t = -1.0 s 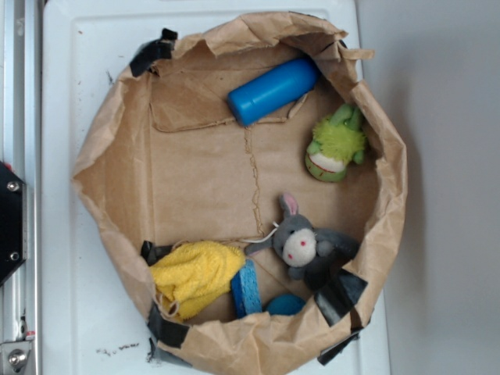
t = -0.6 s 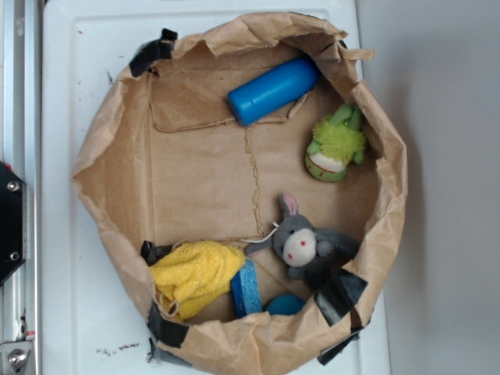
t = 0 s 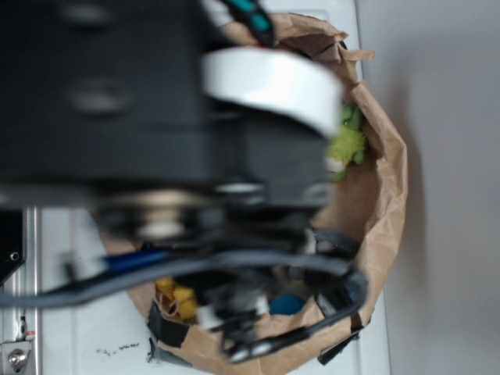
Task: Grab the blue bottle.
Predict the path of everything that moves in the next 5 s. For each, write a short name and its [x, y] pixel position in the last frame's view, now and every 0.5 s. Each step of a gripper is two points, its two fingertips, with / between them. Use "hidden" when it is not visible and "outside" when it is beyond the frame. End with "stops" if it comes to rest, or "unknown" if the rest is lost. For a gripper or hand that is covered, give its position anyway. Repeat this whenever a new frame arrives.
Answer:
blue plastic bottle: hidden hidden [281, 88] [281, 88] [281, 88] [281, 88] [281, 87] [281, 86] [284, 80] [291, 91] [274, 107]
robot's right gripper: [195, 176]/[222, 285] [254, 115]/[282, 198] [265, 96]/[285, 173] [267, 96]/[287, 172] [257, 106]/[290, 170] [257, 89]/[292, 150] [262, 82]/[300, 142] [252, 53]/[291, 113] [257, 59]/[295, 114] [264, 86]/[288, 131] [255, 94]/[276, 137]

